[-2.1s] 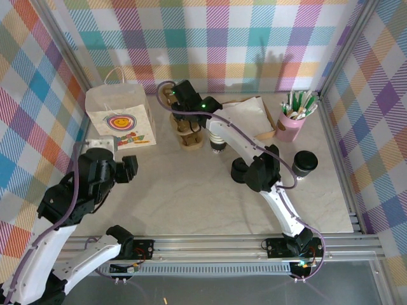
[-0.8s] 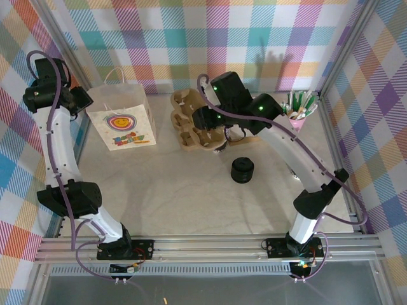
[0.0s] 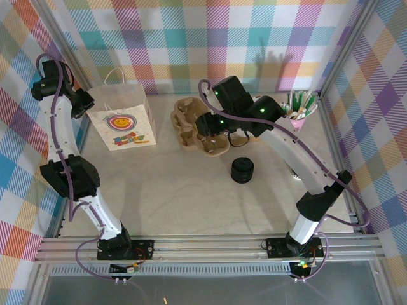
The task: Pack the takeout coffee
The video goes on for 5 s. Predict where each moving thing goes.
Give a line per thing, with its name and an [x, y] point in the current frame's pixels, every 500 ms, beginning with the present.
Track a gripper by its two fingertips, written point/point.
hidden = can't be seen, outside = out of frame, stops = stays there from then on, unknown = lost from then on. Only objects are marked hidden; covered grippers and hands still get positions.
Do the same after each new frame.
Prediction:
printed paper bag: [122, 116] [123, 118] [134, 127] [141, 132] [138, 121] [136, 123] [141, 141] [152, 151] stops
brown pulp cup carrier: [202, 127] [200, 128] [200, 129] [198, 126] [201, 125] [202, 124] [202, 123] [205, 123] [213, 124] [218, 125] [219, 126]
robot's left gripper: [84, 111]/[88, 107] [92, 124]/[96, 119] [115, 146]/[119, 140] [114, 141]/[119, 133] [108, 126]/[114, 119] [113, 129]/[114, 128] [119, 144]/[119, 144] [118, 161]/[122, 153] [105, 120]/[111, 115] [123, 119]/[130, 117] [122, 130]/[131, 129]
robot's right gripper: [199, 127]/[207, 125] [198, 128]/[205, 126] [196, 130]/[204, 127] [195, 126]/[203, 124] [198, 125]/[206, 122] [199, 123]/[207, 121] [200, 123]/[207, 120] [202, 122]/[209, 120] [209, 123]/[216, 121] [216, 125]/[224, 123] [217, 126]/[225, 124]

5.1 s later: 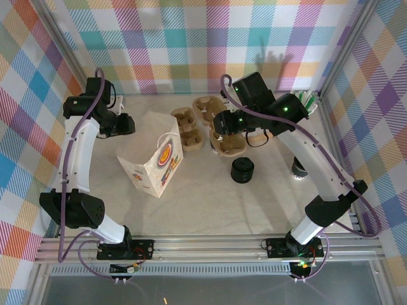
printed paper bag: [151, 152] [151, 152] [152, 148] [154, 151] [160, 162] [169, 163] [175, 168] [177, 168] [180, 168] stops
brown pulp cup carrier: [219, 126] [219, 126] [218, 127] [220, 131] [223, 135] [225, 129] [220, 123] [194, 132] [186, 132] [177, 134] [174, 139]
robot's left gripper: [123, 131]/[131, 130] [125, 134]/[135, 133] [129, 137]/[130, 137] [129, 143]/[129, 143] [142, 163]/[142, 163] [148, 162]/[148, 162] [152, 166]/[155, 165] [157, 164]/[160, 163] stops
robot's right gripper: [217, 126]/[225, 124] [216, 126]/[224, 124] [215, 127]/[223, 125] [214, 127]/[222, 126] [219, 137]/[227, 137] [222, 128]/[230, 128] [217, 121]/[225, 121] [192, 130]/[200, 129] [184, 130]/[192, 129] [175, 133]/[182, 132] [168, 138]/[176, 137]

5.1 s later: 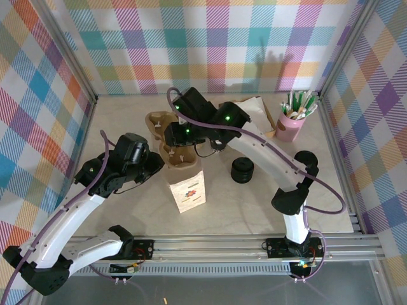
brown pulp cup carrier: [173, 140] [173, 144] [176, 148] [178, 151] [179, 153] [178, 154] [176, 154] [175, 153] [174, 151] [173, 149] [171, 148]
robot's left gripper: [157, 165]/[161, 162] [145, 164]/[152, 159] [136, 152]/[144, 147] [140, 156]/[147, 151] [139, 156]/[146, 152] [139, 156]/[146, 152] [139, 157]/[146, 152] [144, 160]/[150, 156] [147, 162]/[154, 157] [148, 162]/[152, 159] [148, 164]/[152, 161]
robot's right gripper: [168, 139]/[176, 138] [169, 144]/[177, 142] [173, 148]/[180, 146] [176, 151]/[183, 148] [177, 153]/[184, 150] [176, 154]/[183, 152] [174, 155]/[181, 152] [172, 152]/[178, 150] [170, 150]/[176, 148] [171, 148]/[178, 146] [165, 146]/[172, 145]

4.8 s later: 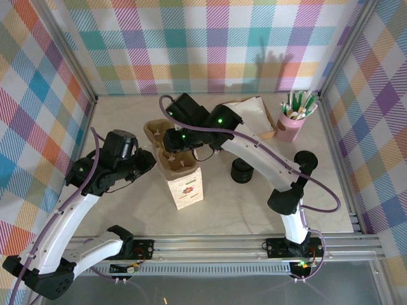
brown pulp cup carrier: [171, 146] [171, 150] [175, 152] [178, 155] stops
robot's left gripper: [148, 163]/[152, 160] [148, 164]/[151, 161] [147, 164]/[151, 161] [145, 161]/[149, 158] [147, 161]/[152, 157] [152, 160]/[157, 157] [153, 160]/[159, 155] [151, 158]/[157, 153] [154, 157]/[160, 152] [152, 155]/[158, 150] [155, 156]/[160, 152]
robot's right gripper: [168, 146]/[175, 144] [166, 149]/[172, 148] [171, 149]/[177, 147] [175, 155]/[181, 153] [174, 156]/[180, 153] [173, 155]/[178, 152] [173, 154]/[179, 152] [174, 156]/[180, 153] [175, 158]/[181, 155] [175, 161]/[180, 158] [172, 156]/[177, 153]

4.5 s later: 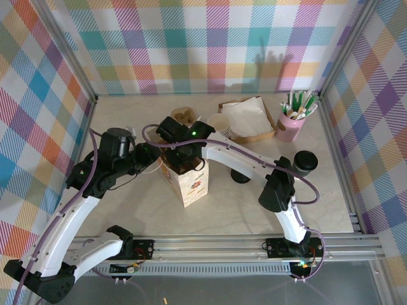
brown pulp cup carrier: [177, 156] [176, 155] [176, 155] [176, 154] [176, 155] [177, 159] [178, 162] [178, 162] [178, 163] [178, 165] [179, 168]
robot's left gripper: [152, 155]/[158, 150] [155, 156]/[160, 152] [158, 157]/[158, 156] [158, 156]/[158, 156] [158, 157]/[158, 157] [158, 158]/[158, 158] [156, 161]/[156, 161] [155, 164]/[156, 164] stops
robot's right gripper: [175, 161]/[180, 158] [172, 156]/[177, 153] [173, 158]/[178, 155] [176, 158]/[180, 153] [177, 160]/[181, 156] [178, 168]/[183, 164] [179, 172]/[184, 168] [177, 171]/[182, 168] [177, 173]/[182, 169] [177, 175]/[182, 172] [178, 177]/[183, 174]

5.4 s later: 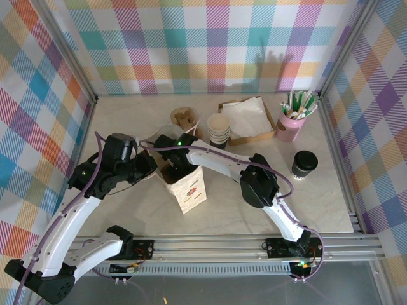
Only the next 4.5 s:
printed paper bag: [178, 168] [177, 167] [176, 167] [178, 168] [180, 169] [181, 168] [185, 168] [187, 170] [182, 170] [181, 169]
brown pulp cup carrier: [179, 171] [180, 174] [182, 177] [185, 177] [188, 178] [186, 175] [188, 176] [190, 178] [186, 180] [184, 180]
robot's left gripper: [154, 164]/[155, 164] [153, 166]/[153, 166] [150, 166]/[150, 166] [150, 167]/[150, 167] [152, 166]/[152, 166] [159, 160]/[159, 159] [164, 162]/[164, 162] [166, 164]/[166, 164] [154, 161]/[162, 160] [152, 161]/[160, 160]
robot's right gripper: [180, 180]/[185, 176] [180, 183]/[186, 179] [179, 182]/[185, 178] [175, 179]/[187, 172] [169, 168]/[183, 161] [163, 155]/[174, 149] [163, 145]/[175, 137] [164, 145]/[175, 136] [167, 118]/[179, 110] [222, 106]/[240, 105]

